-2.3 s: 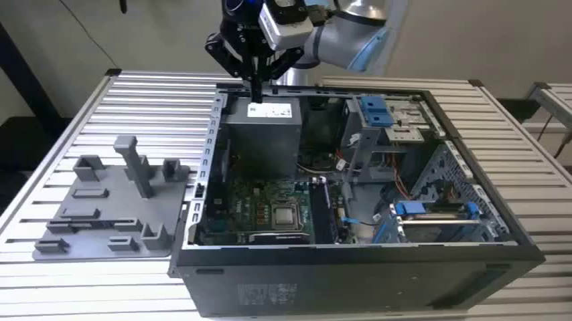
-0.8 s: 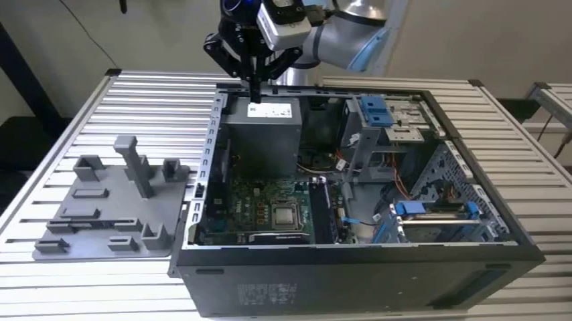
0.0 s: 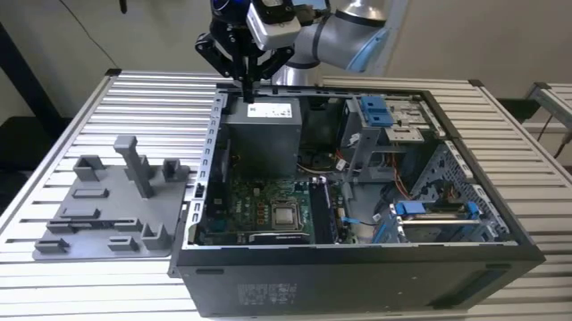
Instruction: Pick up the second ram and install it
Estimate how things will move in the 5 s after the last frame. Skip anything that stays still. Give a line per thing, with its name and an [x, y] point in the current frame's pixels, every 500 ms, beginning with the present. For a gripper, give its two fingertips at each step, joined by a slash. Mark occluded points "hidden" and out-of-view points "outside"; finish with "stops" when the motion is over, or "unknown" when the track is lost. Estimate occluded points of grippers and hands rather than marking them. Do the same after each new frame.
gripper: [248, 99]/[248, 99] [243, 99]/[243, 99] [239, 98]/[238, 98] [235, 98]/[235, 98] [232, 98]/[232, 98] [228, 98]/[228, 98] [224, 98]/[224, 98] [220, 98]/[219, 98] [215, 98]/[215, 98] [210, 99]/[210, 99] [206, 99]/[205, 99]

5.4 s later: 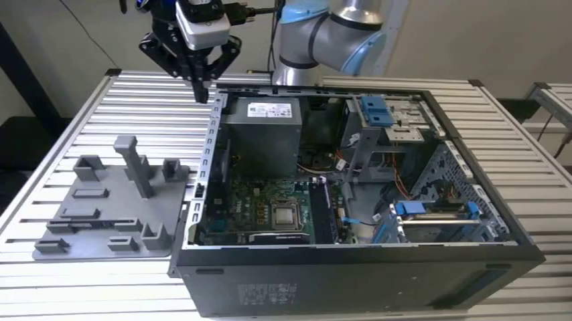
gripper: [203, 99]/[202, 99] [198, 99]/[198, 99] [194, 99]/[193, 99] [190, 99]/[189, 99] [185, 99]/[185, 99] [181, 99]/[181, 99] [177, 99]/[177, 99] [173, 99]/[173, 99] [169, 99]/[169, 99] [165, 99]/[164, 99] [160, 99]/[160, 99]

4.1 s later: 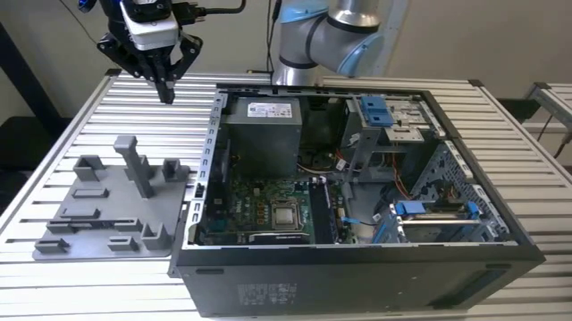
gripper: [168, 99]/[168, 99] [164, 99]/[163, 99] [159, 99]/[159, 99] [156, 99]/[155, 99] [152, 99]/[152, 99] [149, 99]/[149, 99] [145, 99]/[144, 99] [134, 100]/[134, 100] [120, 100]/[120, 100] [110, 101]/[109, 101] [103, 102]/[103, 102]

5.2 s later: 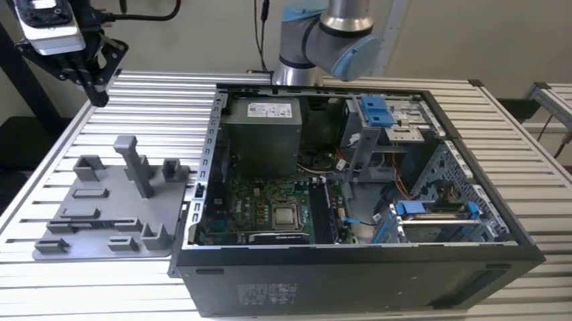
gripper: [100, 102]/[99, 102] [89, 103]/[89, 103] [80, 104]/[79, 104] [79, 105]/[79, 105] [75, 114]/[75, 114] [70, 125]/[70, 125] [68, 135]/[68, 135] [68, 139]/[68, 139] stops

